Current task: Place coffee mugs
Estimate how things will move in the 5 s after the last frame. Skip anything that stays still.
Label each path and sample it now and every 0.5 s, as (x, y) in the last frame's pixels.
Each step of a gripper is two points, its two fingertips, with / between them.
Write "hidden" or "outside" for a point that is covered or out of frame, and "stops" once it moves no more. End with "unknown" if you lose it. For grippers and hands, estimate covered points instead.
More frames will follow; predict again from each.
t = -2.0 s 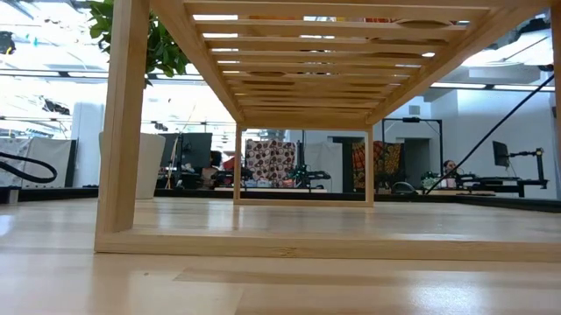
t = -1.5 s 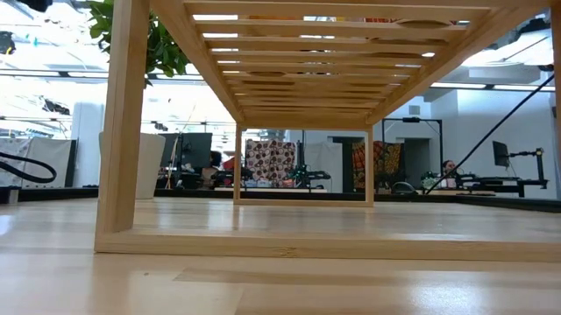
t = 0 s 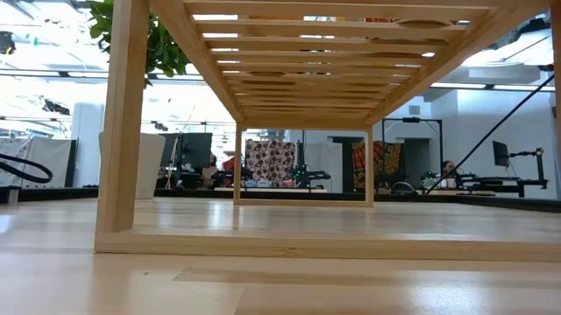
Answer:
left gripper: outside outside outside outside outside outside outside (144, 23)/(140, 16) (142, 48)/(139, 42) (141, 68)/(137, 62) (140, 75)/(136, 69)

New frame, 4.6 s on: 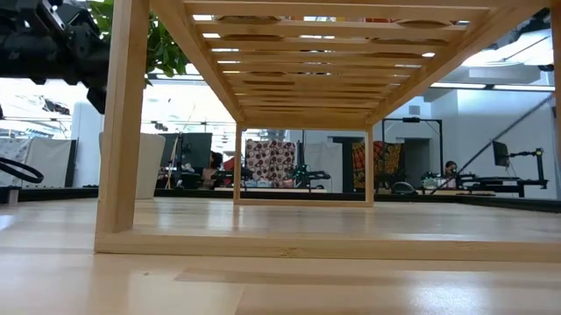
left gripper: (140, 72)/(137, 66) (139, 76)/(136, 70) (138, 80)/(135, 74) stops

